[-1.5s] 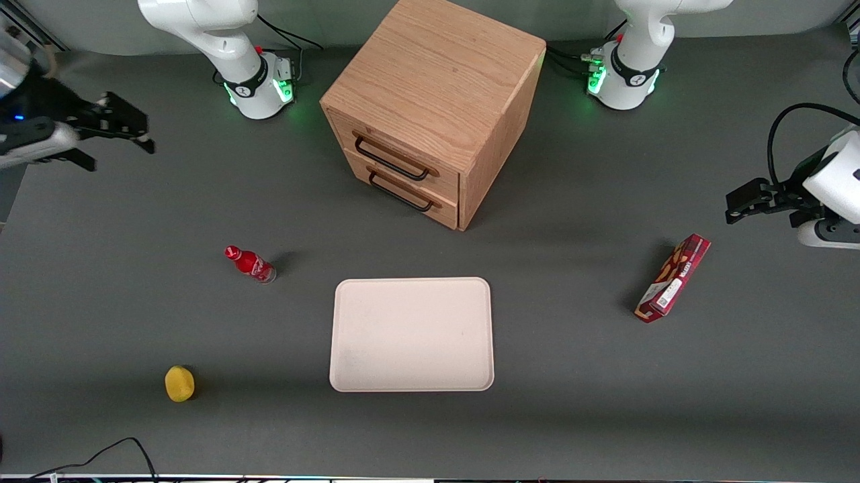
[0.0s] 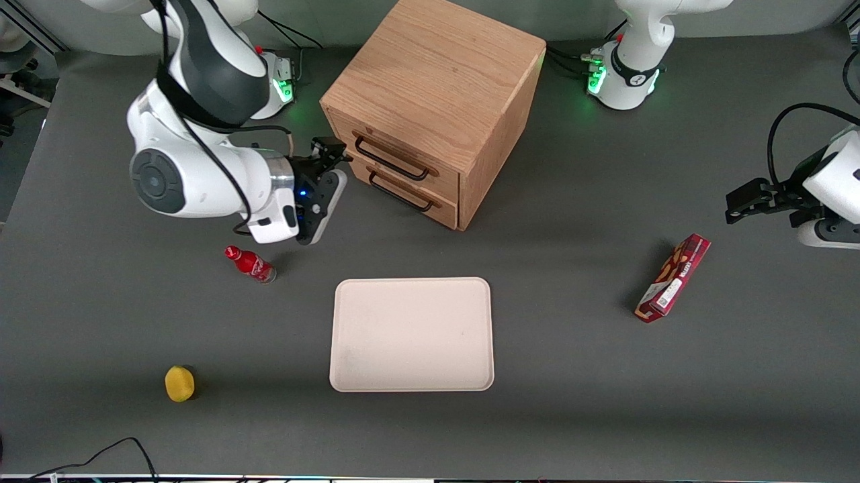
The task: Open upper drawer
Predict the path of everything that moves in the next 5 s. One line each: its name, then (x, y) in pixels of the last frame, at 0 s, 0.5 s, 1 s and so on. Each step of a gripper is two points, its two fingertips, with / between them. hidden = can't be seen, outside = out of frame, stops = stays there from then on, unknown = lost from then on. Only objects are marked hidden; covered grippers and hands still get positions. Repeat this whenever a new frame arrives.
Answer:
wooden upper drawer with black handle: (425, 113) (425, 113) (425, 113) (425, 113) (425, 113) (425, 113) (425, 113) (425, 113) (424, 114) (417, 124) (413, 130)
gripper: (330, 199)/(349, 159) (364, 193)/(383, 154) (372, 193)/(390, 155) (371, 195)/(389, 158) (374, 197)/(392, 159) (379, 198)/(397, 161) (380, 199)/(399, 163) (380, 201)/(401, 166) (378, 205)/(399, 170) (373, 218)/(395, 183) (368, 226)/(390, 192)

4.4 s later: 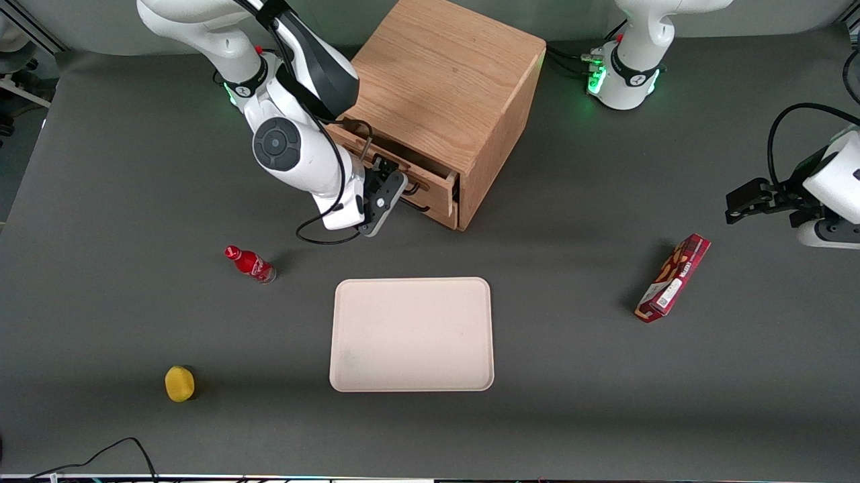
wooden upper drawer with black handle: (418, 123) (413, 129) (406, 141) (398, 152) (390, 164) (383, 175) (379, 181) (376, 186) (372, 192) (366, 199) (364, 201)
gripper: (373, 217)/(395, 182) (369, 225)/(391, 190) (360, 237)/(382, 202) (350, 250)/(372, 215) (337, 260)/(359, 224) (328, 274)/(350, 237) (331, 282)/(353, 244) (325, 290)/(347, 253) (314, 300)/(337, 263) (308, 305)/(330, 268) (305, 305)/(327, 267)

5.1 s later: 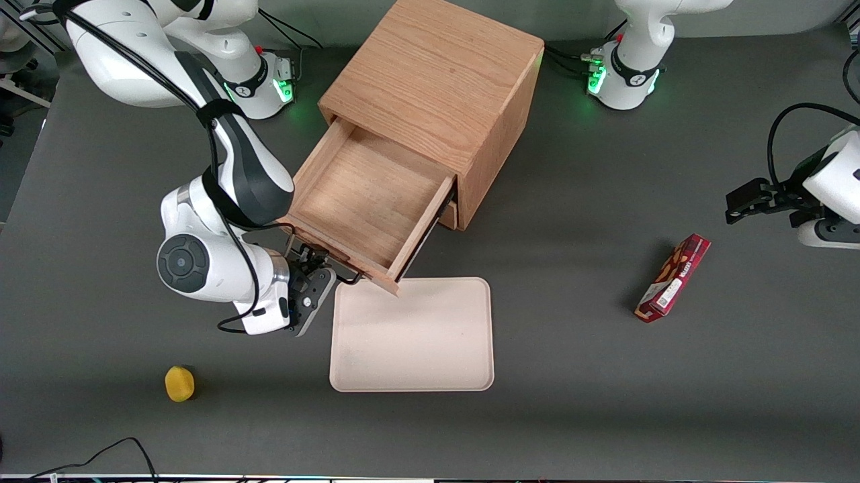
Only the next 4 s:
gripper: (305, 305)/(327, 267) (303, 305)/(325, 267) (301, 305)/(322, 267) (283, 301)/(306, 262) (240, 269)/(267, 225) (124, 223)/(165, 184) (80, 166)/(131, 149) (59, 145)/(114, 135) (75, 151)/(124, 144)

